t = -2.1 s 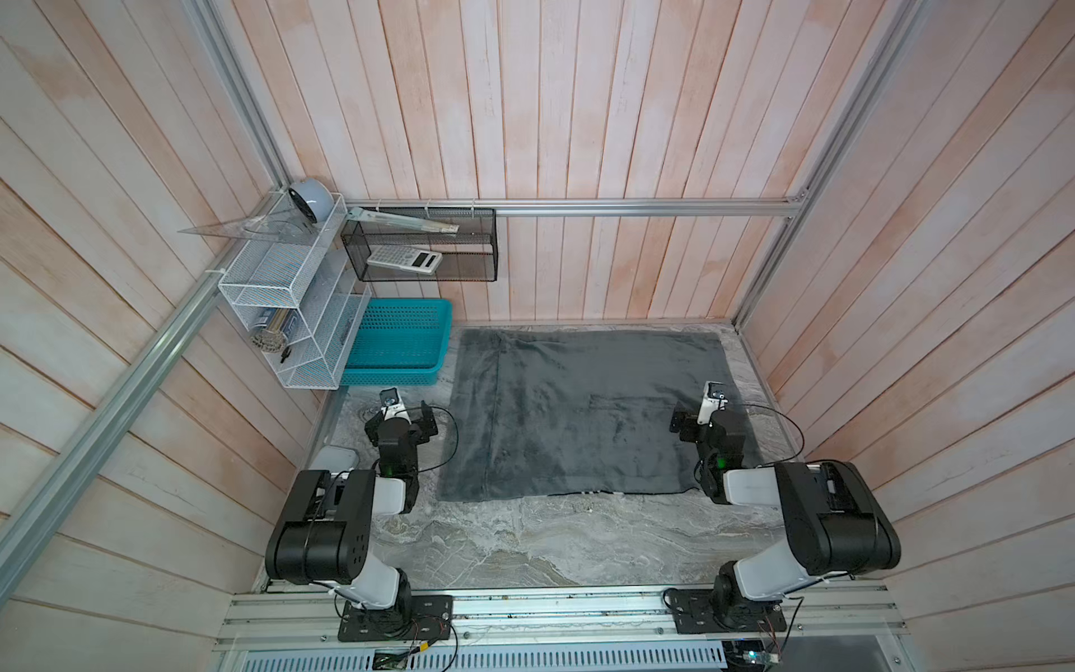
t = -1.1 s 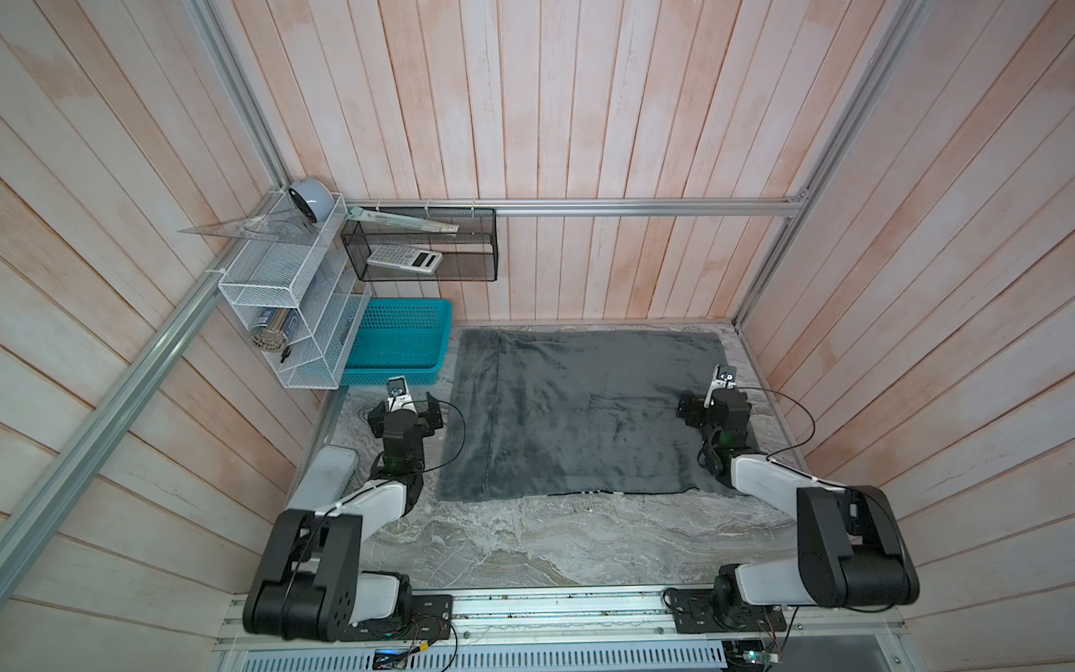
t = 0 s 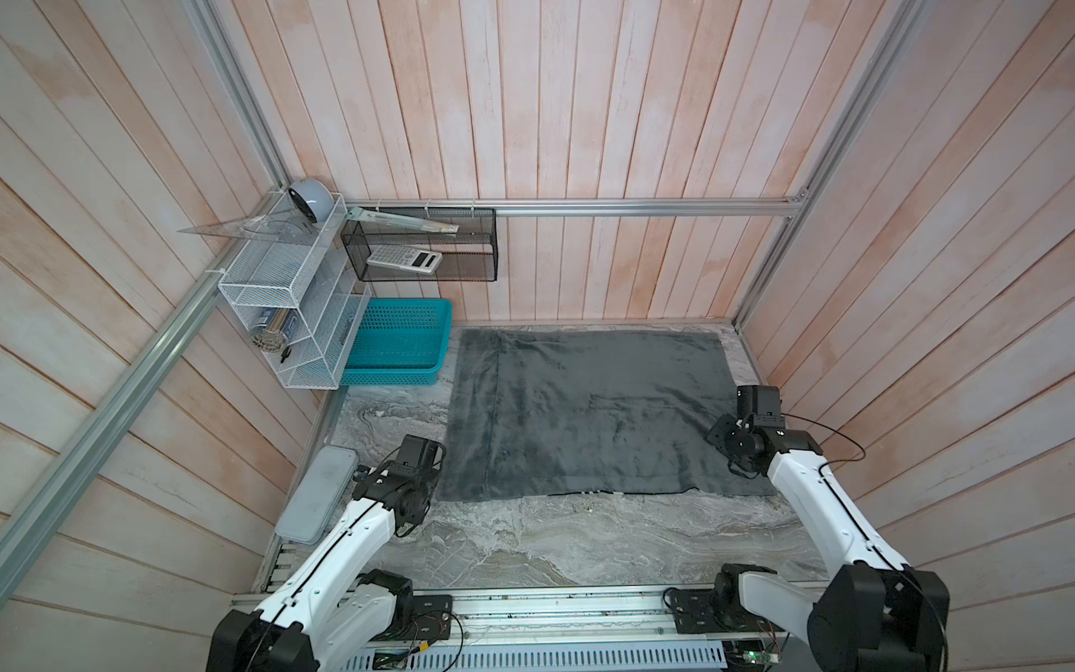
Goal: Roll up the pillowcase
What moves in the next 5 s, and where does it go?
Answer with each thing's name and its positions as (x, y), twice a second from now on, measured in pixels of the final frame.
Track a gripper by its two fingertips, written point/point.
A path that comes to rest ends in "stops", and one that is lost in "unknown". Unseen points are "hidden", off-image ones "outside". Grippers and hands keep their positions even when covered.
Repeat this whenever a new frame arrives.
grey and zebra-print pillowcase: (600, 413) (600, 413) (600, 413) (600, 413) (600, 413) (600, 413) (600, 413) (600, 411) (599, 397) (599, 377) (597, 406)
robot's left gripper: (415, 504)/(426, 477) (428, 498)/(437, 471) (441, 510)/(448, 483) (443, 512)/(448, 493) (447, 497)/(447, 495) (447, 496)/(448, 494) (447, 494)/(448, 492) (446, 491)/(446, 489) (442, 420)/(443, 418) (445, 371)/(445, 369) (424, 418)/(425, 416)
robot's right gripper: (714, 433)/(734, 449) (711, 435)/(732, 450) (712, 437)/(734, 453) (715, 438)/(737, 454) (781, 474)/(795, 498) (768, 478)/(775, 498) (762, 485)/(765, 492) (764, 475)/(765, 477) (780, 424)/(780, 425) (794, 389)/(794, 390) (808, 414)/(807, 416)

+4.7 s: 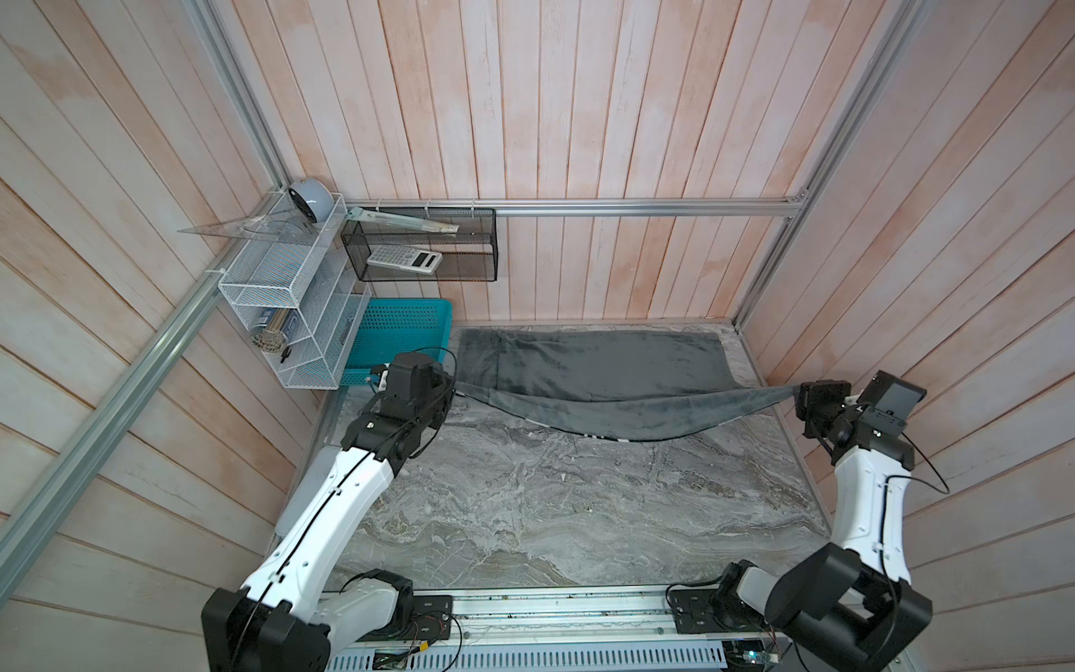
grey and zebra-print pillowcase: (601, 381) (595, 418) (595, 414) (592, 407) stops
robot's left gripper: (448, 382)/(448, 380) (420, 427)/(421, 425) (438, 391)/(438, 389) (445, 345)/(446, 343) (453, 338)/(454, 337) (453, 335)/(474, 303) (509, 401)/(509, 400) (517, 412)/(517, 412) (516, 415)/(516, 415) (514, 417)/(515, 417) (529, 377)/(530, 377)
robot's right gripper: (797, 389)/(797, 391) (807, 419)/(807, 421) (777, 390)/(777, 391) (753, 362)/(753, 363) (739, 355)/(739, 356) (731, 350)/(734, 358) (638, 387)/(639, 388) (603, 390)/(603, 390) (582, 395)/(583, 395) (601, 342)/(601, 342) (623, 402)/(624, 402)

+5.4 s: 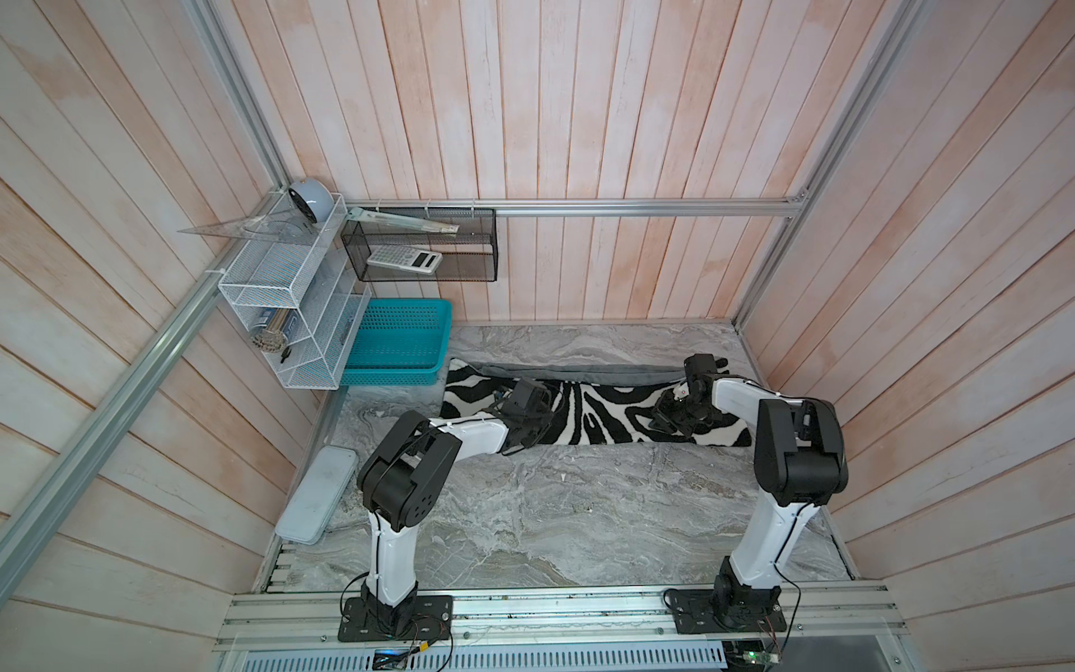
grey and zebra-print pillowcase: (591, 405) (598, 444) (605, 461) (610, 462) (610, 462) (610, 462) (610, 461) (610, 460) (607, 457) (592, 434) (588, 422)
robot's left gripper: (546, 420)/(547, 420) (526, 424)/(527, 423) (529, 369)/(529, 369) (519, 399)/(519, 399) (518, 397)/(518, 397) (518, 386)/(518, 386) (515, 393)/(516, 393) (514, 396)/(514, 395) (506, 395)/(506, 395) (509, 362)/(509, 361) (498, 341)/(515, 325)
robot's right gripper: (649, 426)/(650, 426) (633, 488)/(634, 488) (609, 455)/(618, 459) (591, 429)/(611, 424) (574, 422)/(595, 410) (567, 412)/(587, 398) (576, 403)/(596, 390) (609, 375)/(630, 367) (624, 460)/(624, 460) (608, 459)/(609, 459) (614, 443)/(620, 444)

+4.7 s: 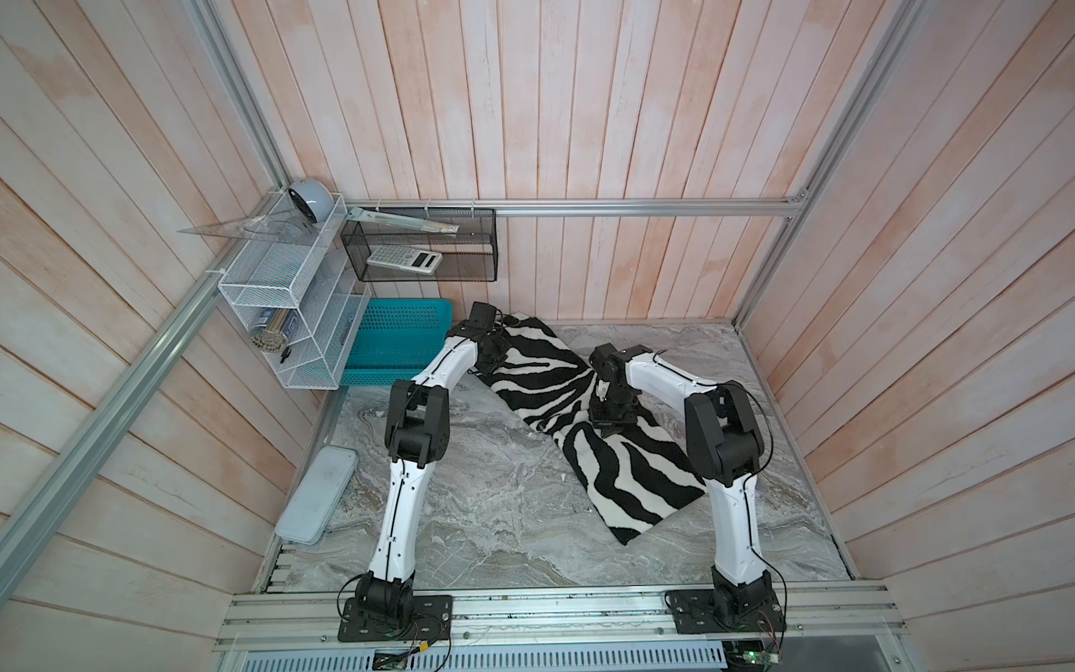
robot's left gripper: (503, 358)/(504, 357) (531, 350)/(549, 337) (579, 402)/(587, 397) (575, 417)/(583, 413) (574, 417)/(582, 412) (581, 428)/(590, 424) (578, 433)/(586, 429) (572, 443)/(581, 439) (606, 480)/(617, 478) (608, 484)/(619, 483) (605, 489)/(615, 488)
robot's right gripper: (602, 436)/(603, 436) (632, 453)/(644, 455) (665, 503)/(678, 515) (662, 509)/(675, 522) (666, 511)/(667, 513) (677, 516)/(679, 517) (657, 495)/(670, 502) (633, 475)/(647, 482) (641, 460)/(657, 470) (673, 517)/(691, 533) (675, 513)/(691, 531)

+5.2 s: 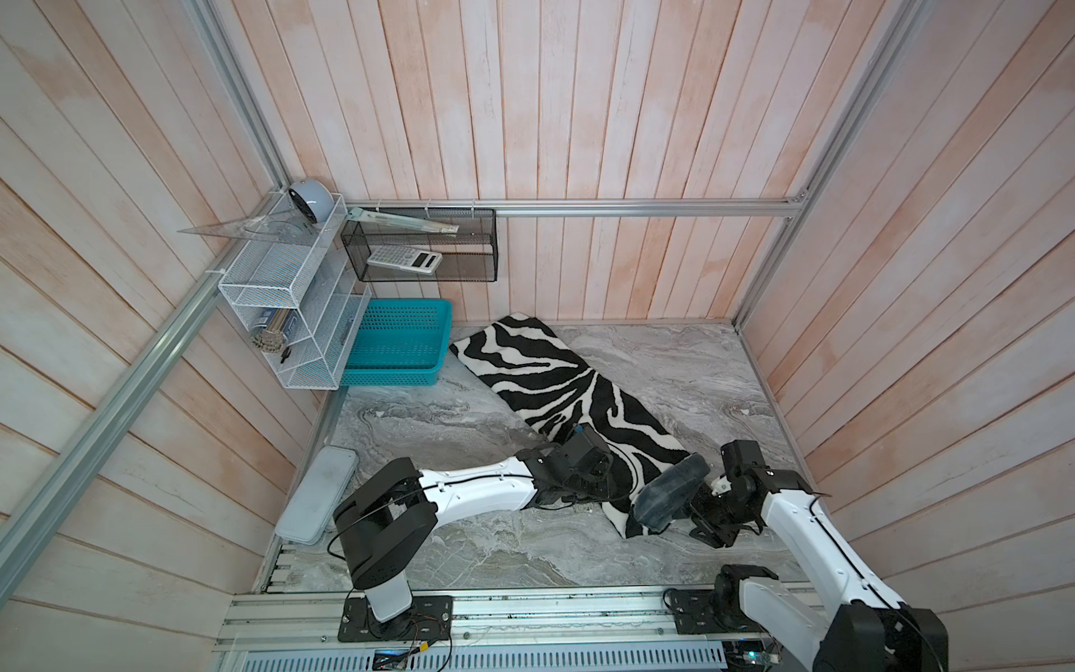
robot's left gripper: (605, 489)/(615, 488) (605, 490)/(615, 490) (608, 491)/(617, 490) (608, 491)/(617, 490) (610, 488)/(619, 488) (611, 492)/(620, 491) (625, 493)/(637, 491) (619, 499)/(629, 498) (618, 499)/(626, 497) (616, 498)/(624, 496) (592, 488)/(622, 481)
robot's right gripper: (674, 516)/(690, 533) (672, 506)/(687, 523) (672, 512)/(685, 528) (677, 509)/(678, 510) (671, 483)/(672, 484) (645, 476)/(649, 478) (640, 470)/(649, 476) (645, 457)/(659, 468) (658, 482)/(674, 497) (654, 481)/(664, 491) (671, 495)/(674, 498)

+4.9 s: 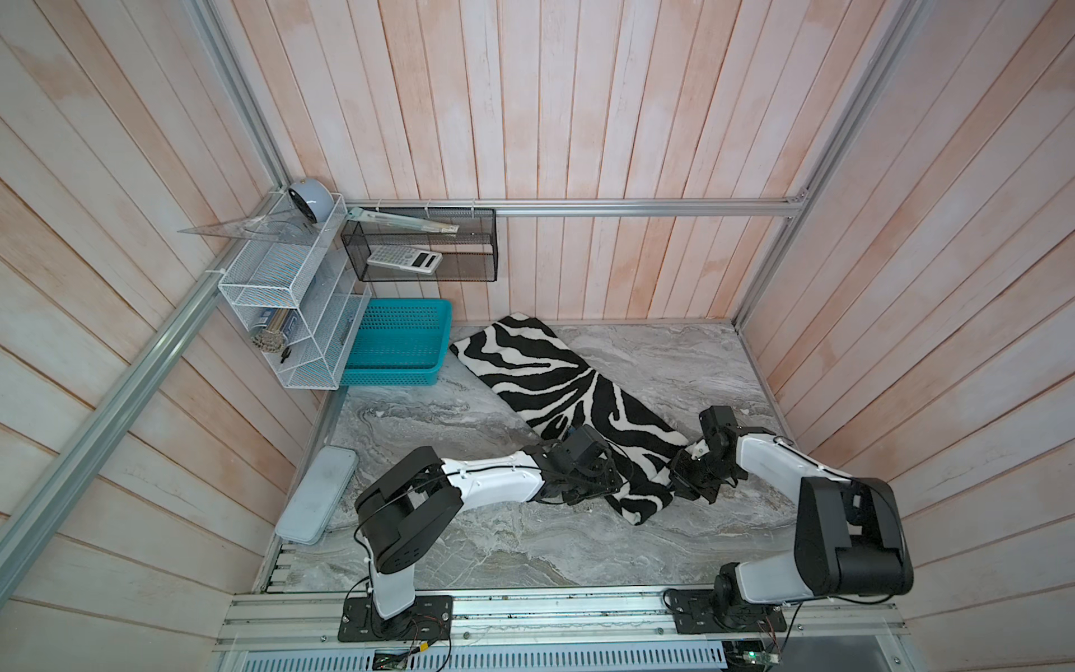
grey and zebra-print pillowcase: (578, 413) (583, 420) (579, 414) (578, 412) (578, 412) (578, 412) (578, 412) (596, 425) (588, 415) stops
robot's left gripper: (593, 492)/(622, 484) (591, 487)/(621, 480) (591, 489)/(621, 483) (603, 484)/(633, 481) (596, 494)/(620, 491) (596, 494)/(619, 491) (585, 498)/(615, 493) (567, 490)/(598, 484) (571, 494)/(603, 488) (572, 477)/(604, 472) (588, 483)/(617, 481)
robot's right gripper: (667, 490)/(670, 492) (663, 487)/(674, 494) (639, 467)/(655, 475) (620, 454)/(633, 463) (627, 437)/(642, 449) (643, 466)/(661, 482) (643, 477)/(646, 479) (664, 495)/(675, 504) (636, 460)/(655, 471) (610, 445)/(628, 455) (611, 444)/(628, 456)

